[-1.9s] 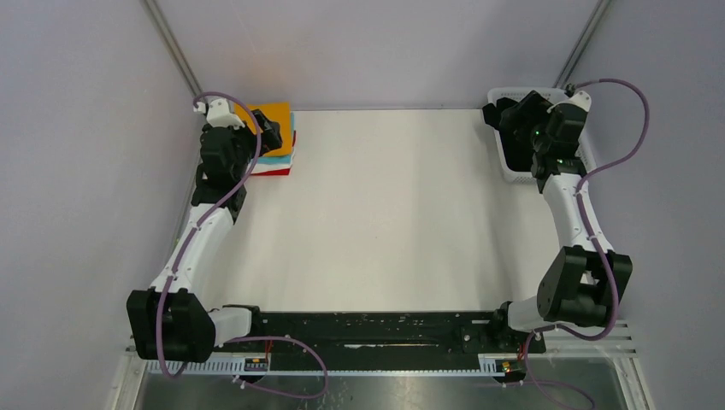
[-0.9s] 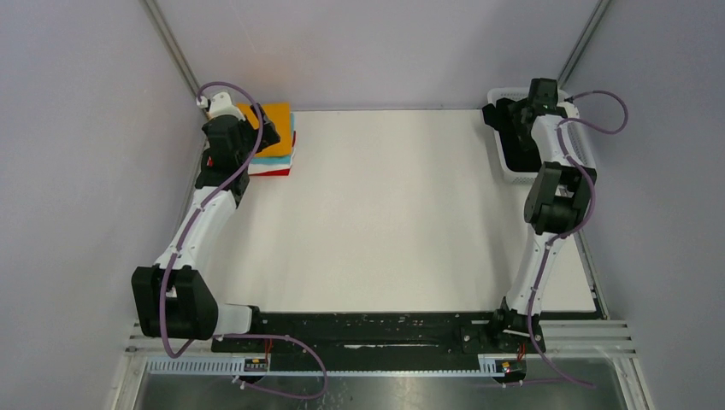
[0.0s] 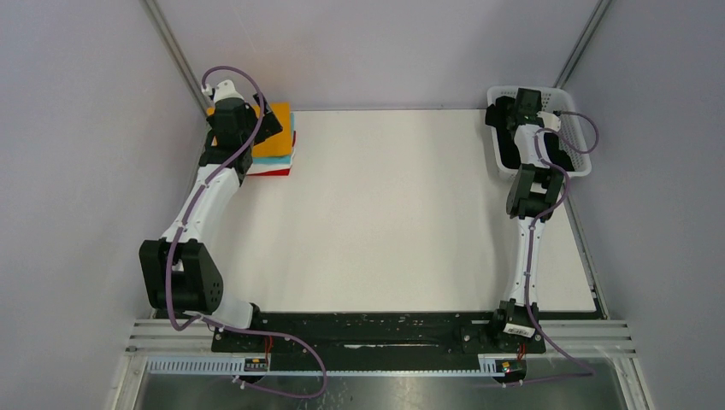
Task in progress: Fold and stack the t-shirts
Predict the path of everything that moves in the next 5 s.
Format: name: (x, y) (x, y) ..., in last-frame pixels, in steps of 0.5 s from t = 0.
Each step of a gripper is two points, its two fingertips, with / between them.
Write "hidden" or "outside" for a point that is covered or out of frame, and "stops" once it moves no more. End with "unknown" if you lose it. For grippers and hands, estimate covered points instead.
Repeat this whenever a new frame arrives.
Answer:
black t-shirt: (527, 135) (525, 132) (517, 103) (475, 56) (361, 138) (360, 217) (360, 217) (360, 212) (355, 153) (355, 143) (363, 190)
robot's left gripper: (243, 132)/(274, 118) (247, 131)/(278, 118) (246, 135)/(276, 121) (243, 142)/(274, 128) (243, 150)/(274, 136) (270, 189)/(297, 175) (276, 238)/(303, 222) (304, 221)/(305, 220) (293, 162)/(294, 161) (260, 116)/(261, 116) (277, 158)/(304, 148)
robot's right gripper: (511, 110)/(510, 124) (519, 107)/(519, 107) (518, 69)/(518, 69) (482, 1)/(482, 1) (401, 71)/(401, 71) (438, 166)/(465, 171) (407, 196)/(435, 194) (406, 195)/(424, 194) (424, 155)/(424, 155) (449, 121)/(449, 121) (423, 167)/(451, 164)

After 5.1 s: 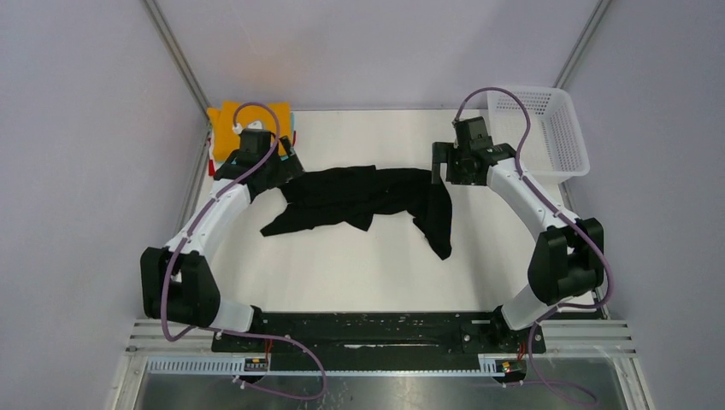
black t-shirt: (365, 202) (365, 201) (365, 201) (365, 200) (366, 189) (369, 167) (364, 173) (362, 181) (371, 197) (386, 220) (388, 220)
robot's left gripper: (271, 183)/(300, 169) (259, 244)/(284, 224) (283, 219)/(284, 218) (281, 210)/(281, 210) (277, 206)/(278, 205) (237, 124)/(237, 123) (157, 109)/(158, 108) (116, 77)/(117, 77) (244, 112)/(252, 107) (268, 159)/(294, 143) (311, 172)/(336, 161)
robot's right gripper: (433, 181)/(464, 182) (434, 222)/(463, 223) (421, 221)/(447, 222) (418, 195)/(444, 196) (435, 192)/(435, 192) (461, 150)/(461, 150) (503, 151)/(503, 151) (527, 133)/(527, 133) (452, 110)/(454, 110) (420, 151)/(449, 152) (420, 217)/(449, 220)

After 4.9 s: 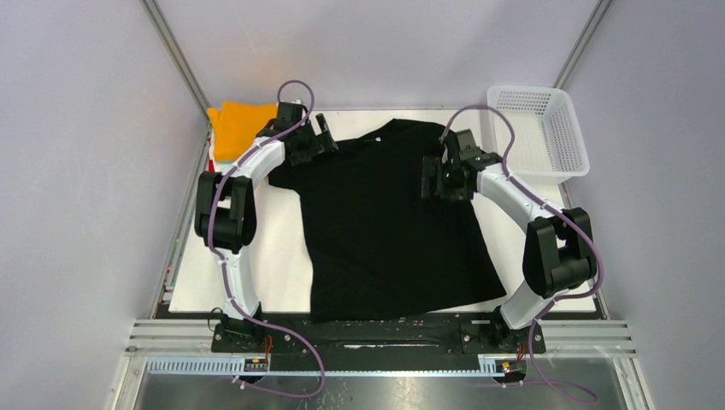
black t-shirt: (387, 220) (395, 221) (389, 211) (391, 208) (385, 202) (370, 191) (369, 190) (369, 190) (386, 217) stops
robot's left gripper: (310, 158)/(335, 146) (313, 195)/(337, 182) (363, 253)/(388, 247) (341, 188)/(368, 181) (333, 195)/(360, 189) (288, 183)/(314, 172) (271, 179)/(299, 166) (307, 212)/(335, 202) (324, 252)/(352, 246) (333, 180)/(361, 173) (327, 173)/(352, 161)
robot's right gripper: (420, 196)/(449, 198) (411, 200)/(439, 205) (372, 145)/(393, 155) (398, 166)/(425, 172) (412, 224)/(440, 233) (422, 177)/(447, 189) (434, 178)/(462, 186) (399, 229)/(428, 231) (430, 257)/(460, 262) (419, 207)/(447, 214) (422, 189)/(448, 198)

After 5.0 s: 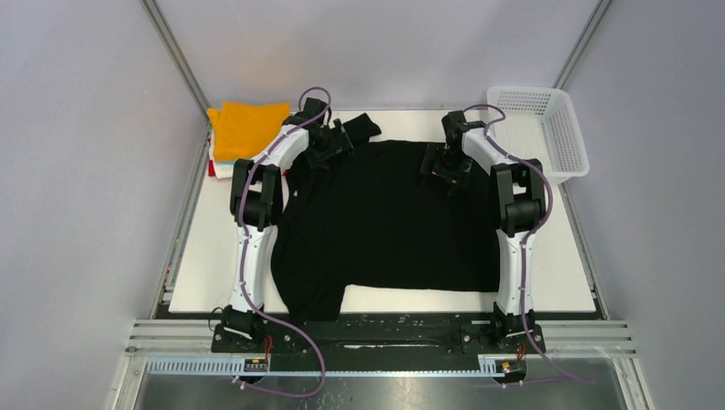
robot's left gripper: (327, 167)/(351, 153) (337, 140)/(356, 125) (316, 163)/(340, 148) (283, 246)/(308, 228) (289, 234)/(311, 214) (288, 235)/(310, 215) (286, 263)/(314, 246) (286, 310)/(312, 303) (307, 302)/(310, 301) stops
robot's right gripper: (422, 183)/(448, 193) (422, 151)/(447, 160) (383, 189)/(410, 187) (330, 287)/(340, 261) (322, 293)/(326, 277) (355, 296)/(358, 283) (394, 229)/(422, 221) (436, 222)/(465, 229) (453, 225)/(481, 239) (478, 258)/(500, 282) (484, 264)/(489, 270)

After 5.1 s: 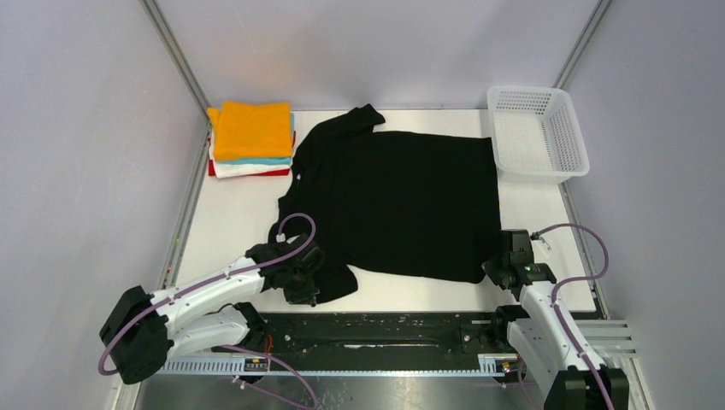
black t-shirt: (387, 206) (388, 217) (389, 217) (391, 206) (389, 198) (389, 194) (389, 194) (388, 198) (387, 225) (386, 231) (386, 231)
robot's left gripper: (312, 301)/(314, 301) (313, 330)/(314, 330) (335, 284)/(336, 284) (326, 220)/(327, 220) (312, 187)/(313, 187) (308, 161)/(328, 156) (307, 194)/(333, 183) (307, 226)/(332, 211) (292, 272)/(320, 255) (293, 219)/(323, 204) (329, 130)/(357, 125)
robot's right gripper: (487, 269)/(487, 269) (494, 279)/(494, 279) (493, 273)/(493, 273) (495, 235)/(495, 235) (499, 218)/(499, 218) (493, 198)/(506, 210) (447, 203)/(476, 216) (436, 229)/(464, 240) (440, 266)/(470, 277) (443, 221)/(473, 232) (455, 191)/(484, 205)

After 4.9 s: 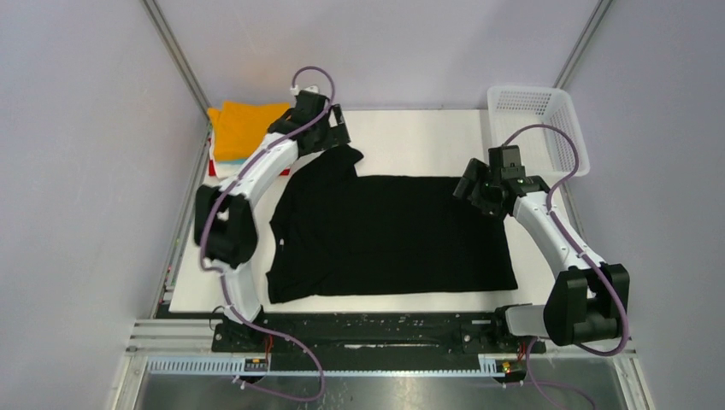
robot's left gripper: (316, 149)/(346, 140) (331, 135)/(358, 130) (334, 145)/(357, 132) (333, 153)/(350, 144) (328, 159)/(332, 157) (326, 164)/(327, 164) (325, 152)/(326, 152) (318, 142)/(340, 138) (327, 142)/(349, 132) (337, 150)/(354, 145) (344, 157)/(345, 157)
robot's right gripper: (454, 195)/(482, 210) (458, 191)/(488, 204) (460, 191)/(489, 203) (461, 192)/(490, 204) (459, 185)/(488, 196) (452, 160)/(479, 168) (453, 166)/(479, 175) (452, 171)/(478, 179) (448, 175)/(475, 180) stops

